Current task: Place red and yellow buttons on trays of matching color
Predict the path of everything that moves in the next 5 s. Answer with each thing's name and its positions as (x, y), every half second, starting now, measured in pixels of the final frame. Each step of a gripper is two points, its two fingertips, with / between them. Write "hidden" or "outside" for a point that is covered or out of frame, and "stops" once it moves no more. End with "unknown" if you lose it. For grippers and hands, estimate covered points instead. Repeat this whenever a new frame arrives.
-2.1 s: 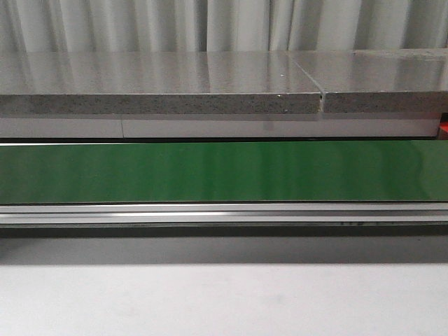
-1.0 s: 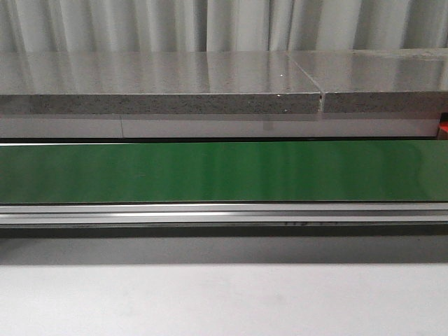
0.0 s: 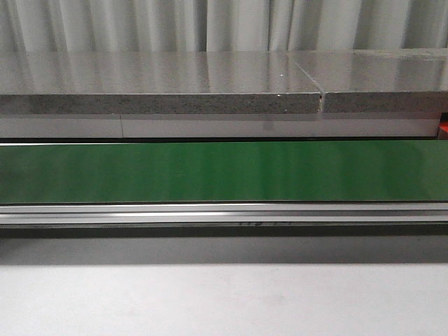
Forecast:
red push button: hidden hidden hidden (1, 164) (7, 147) (23, 145) (44, 145) (66, 144) (87, 144) (108, 144) (132, 144)

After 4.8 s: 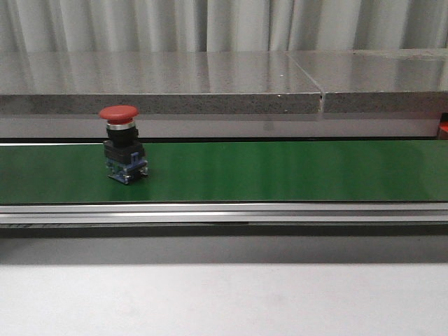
red push button: (123, 144) (146, 144) (166, 144) (187, 144) (209, 144) (230, 144) (254, 143) (276, 143) (291, 143) (322, 121) (411, 67)
yellow push button: hidden hidden hidden hidden hidden (17, 141) (38, 141) (58, 141) (79, 141) (101, 141) (122, 141)
robot's right gripper: outside outside outside outside outside outside (360, 4)/(405, 6) (276, 70)/(313, 73) (275, 122)/(304, 119) (292, 100)/(316, 99) (441, 40)/outside

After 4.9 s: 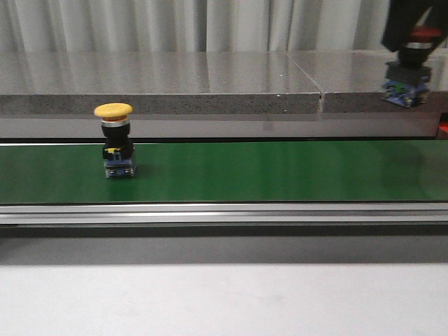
yellow push button: (117, 141) (141, 141) (165, 140) (189, 140) (212, 140) (232, 140) (253, 139) (276, 139) (300, 139) (323, 139) (338, 134)
robot's right gripper: (403, 44)/(432, 46) outside outside outside outside outside outside (440, 5)/outside (349, 38)/(395, 46) (314, 102)/(356, 104) (324, 122)/(348, 120)

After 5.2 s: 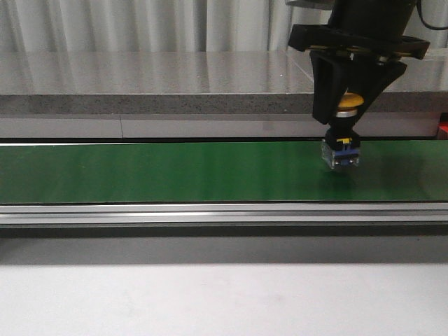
yellow push button: (342, 131) (408, 72) hidden hidden hidden hidden hidden hidden hidden hidden hidden
robot's right gripper: (325, 114)/(349, 113) (392, 53)/(421, 56) outside outside outside outside outside outside outside outside outside

